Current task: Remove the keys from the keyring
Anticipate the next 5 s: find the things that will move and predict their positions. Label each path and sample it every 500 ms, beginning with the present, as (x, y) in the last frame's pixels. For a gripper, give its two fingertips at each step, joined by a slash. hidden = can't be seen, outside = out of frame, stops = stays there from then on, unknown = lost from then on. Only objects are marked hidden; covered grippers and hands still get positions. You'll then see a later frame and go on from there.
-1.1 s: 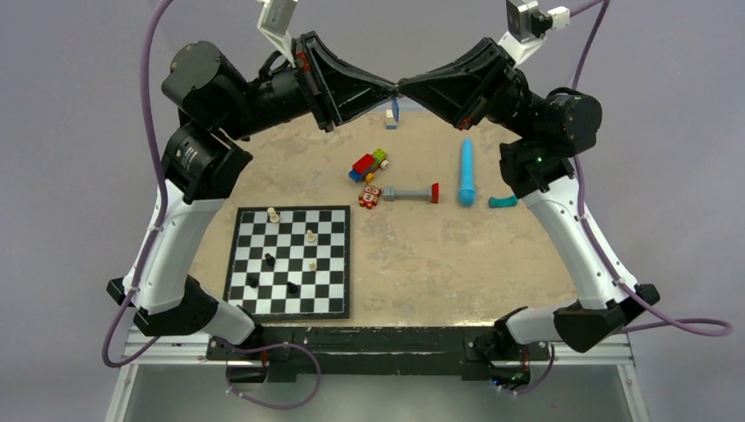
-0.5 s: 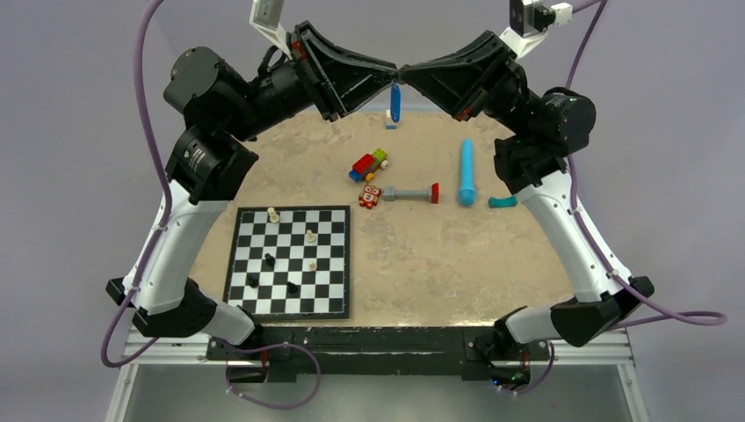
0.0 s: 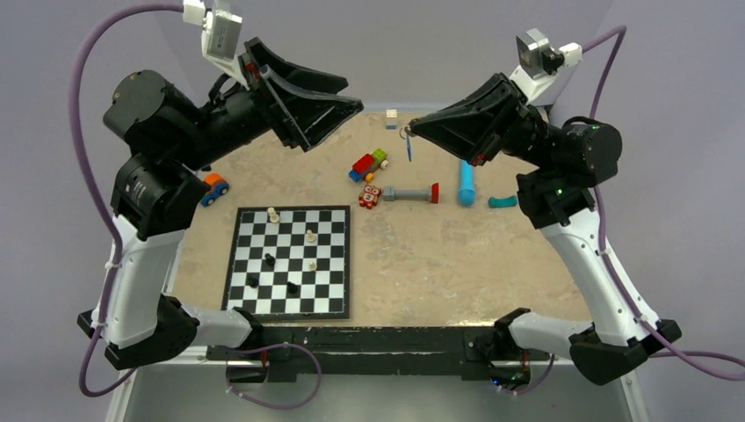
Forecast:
blue key tag with ring: (409, 146) (402, 167) (398, 173) (403, 175) (406, 153) (408, 126) (405, 122) (382, 115) (343, 131) (385, 205) (391, 240)
small silver key: (412, 128) (405, 149) (403, 155) (405, 151) (405, 129) (410, 105) (410, 104) hidden hidden hidden hidden
robot's left gripper: (347, 80)/(361, 100) (385, 140)/(387, 155) (394, 156)/(394, 165) (403, 163)/(403, 163) (403, 140)/(403, 140) (401, 112)/(401, 112) (398, 108)/(398, 108) (360, 87)/(360, 87) (340, 121)/(340, 121) (385, 196)/(385, 196) (392, 232)/(392, 232)
robot's right gripper: (413, 123)/(413, 122) (402, 150)/(402, 149) (403, 151)/(402, 151) (403, 150)/(403, 149) (404, 128)/(403, 127) (406, 105)/(406, 104) (407, 103)/(407, 103) (417, 131)/(417, 131) (434, 151)/(435, 151) (437, 178)/(437, 178) (436, 195)/(436, 195)

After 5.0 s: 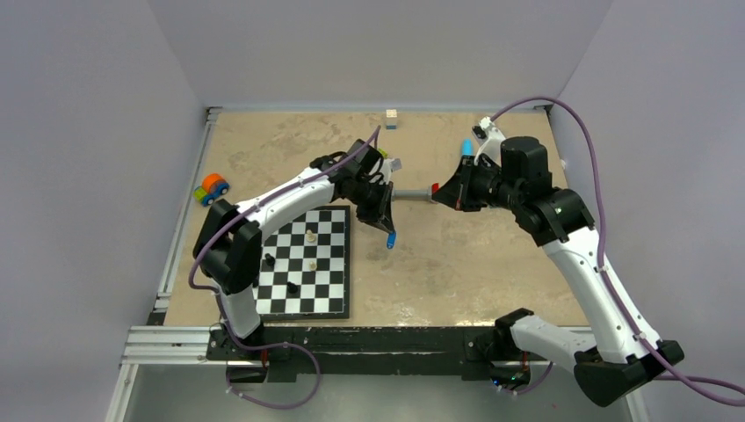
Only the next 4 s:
robot's left gripper: (392, 232)/(392, 232) (373, 228)/(399, 231) (348, 199)/(378, 203) (322, 185)/(354, 191) (317, 188)/(350, 193) (318, 178)/(351, 185) (310, 158)/(345, 168) stops
robot's right gripper: (436, 195)/(436, 195) (437, 202)/(438, 202) (430, 221)/(430, 221) (426, 225)/(426, 225) (424, 229)/(435, 234) (433, 182)/(458, 186) (446, 178)/(475, 175) (455, 167)/(484, 168) (460, 158)/(488, 163)

